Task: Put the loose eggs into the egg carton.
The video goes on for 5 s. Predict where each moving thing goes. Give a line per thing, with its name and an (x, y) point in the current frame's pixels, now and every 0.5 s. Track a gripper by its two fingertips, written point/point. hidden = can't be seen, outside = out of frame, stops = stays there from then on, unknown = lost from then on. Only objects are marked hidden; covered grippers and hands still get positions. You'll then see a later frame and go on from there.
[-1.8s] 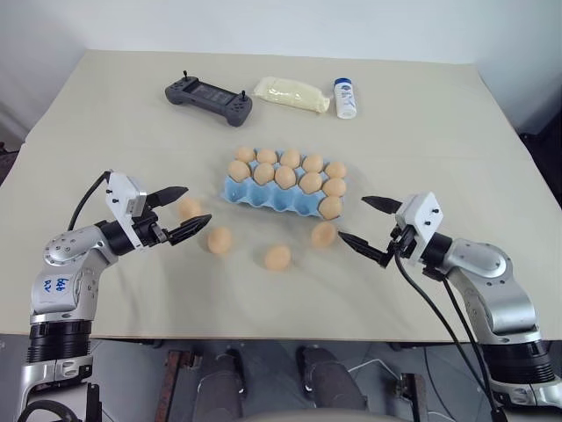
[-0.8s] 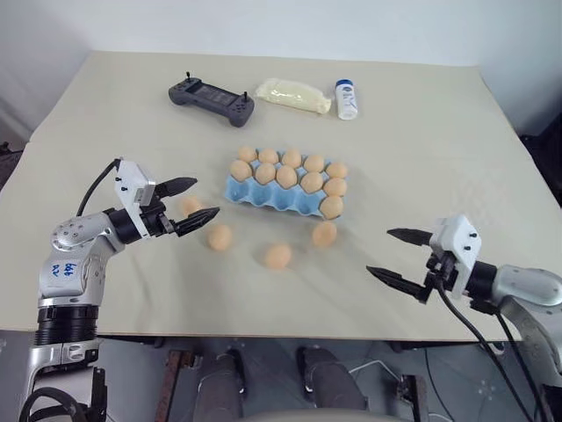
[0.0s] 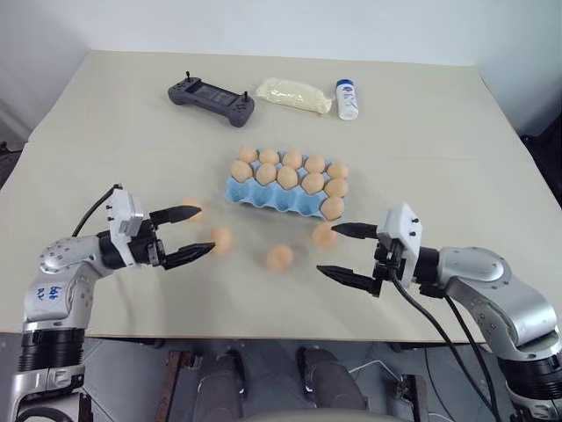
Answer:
brown egg: (278, 258) (278, 258) (278, 258) (278, 258) (286, 207) (299, 192) (307, 199) (313, 203) stops
left gripper: (202, 209)/(216, 244) (203, 215)/(218, 251) (204, 220)/(218, 256) (202, 221)/(216, 258) (201, 219)/(215, 256) (204, 217)/(218, 255) (204, 215)/(218, 253) (203, 212)/(216, 248) (202, 223)/(212, 261) (202, 238)/(209, 279) (202, 235)/(210, 275)
right gripper: (330, 228)/(316, 266) (299, 237)/(289, 277) (274, 235)/(269, 275) (268, 246)/(264, 272) (279, 194)/(271, 217) (296, 176)/(283, 200) (304, 172)/(288, 205) (361, 213)/(344, 247) (362, 226)/(342, 255) (346, 229)/(322, 252) (337, 227)/(313, 246)

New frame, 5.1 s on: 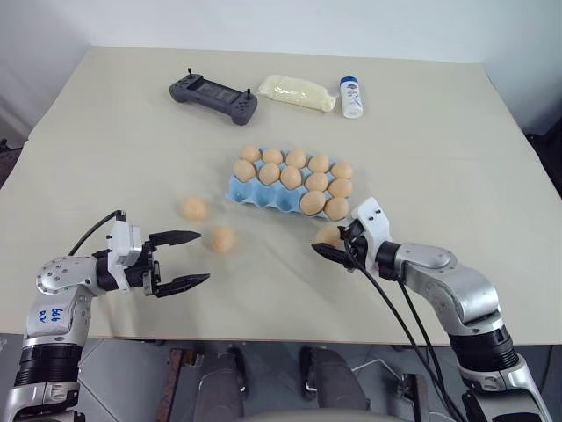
brown egg: (328, 237) (319, 196) (288, 185) (282, 195) (283, 199) (284, 198) (284, 198) (284, 198) (286, 198) (290, 198) (294, 198)
brown egg: (224, 239) (222, 239) (219, 239) (219, 239) (220, 239) (221, 238) (222, 236) (223, 235) (228, 229) (244, 208) (260, 188)
left gripper: (202, 235)/(210, 274) (203, 235)/(212, 274) (202, 234)/(212, 274) (200, 232)/(212, 271) (193, 227)/(211, 265) (178, 215)/(211, 240) (184, 213)/(226, 227) (206, 222)/(241, 229) (215, 221)/(241, 228) (233, 201)/(259, 207) (250, 180)/(277, 186)
right gripper: (335, 227)/(311, 244) (327, 188)/(301, 209) (296, 175)/(273, 196) (278, 169)/(258, 198) (307, 178)/(292, 214) (321, 186)/(315, 225) (321, 188)/(322, 229) (316, 190)/(320, 233) (321, 193)/(323, 234) (343, 193)/(340, 232) (365, 193)/(357, 229)

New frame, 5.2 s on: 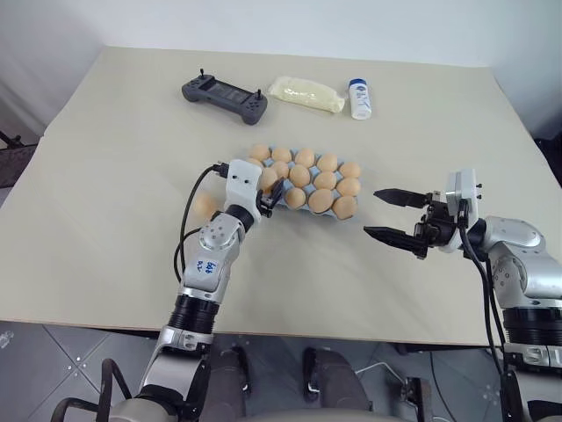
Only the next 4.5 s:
brown egg: (267, 179) (273, 188) stops
brown egg: (205, 206) (205, 206) (205, 206) (204, 207) (203, 202) (204, 194) (214, 185) (250, 163) (245, 183) (246, 189)
left gripper: (257, 172)/(284, 178) (241, 181)/(275, 190) (172, 218)/(209, 234) (155, 213)/(191, 227) (174, 190)/(206, 204) (192, 183)/(221, 194) (204, 177)/(230, 184) (241, 154)/(267, 166) (241, 164)/(261, 182) (217, 151)/(246, 175)
right gripper: (373, 193)/(364, 228) (377, 200)/(367, 234) (386, 210)/(378, 246) (387, 204)/(379, 241) (388, 204)/(379, 241) (389, 206)/(378, 243) (389, 205)/(378, 242) (390, 208)/(378, 245) (394, 207)/(381, 243) (392, 201)/(378, 237)

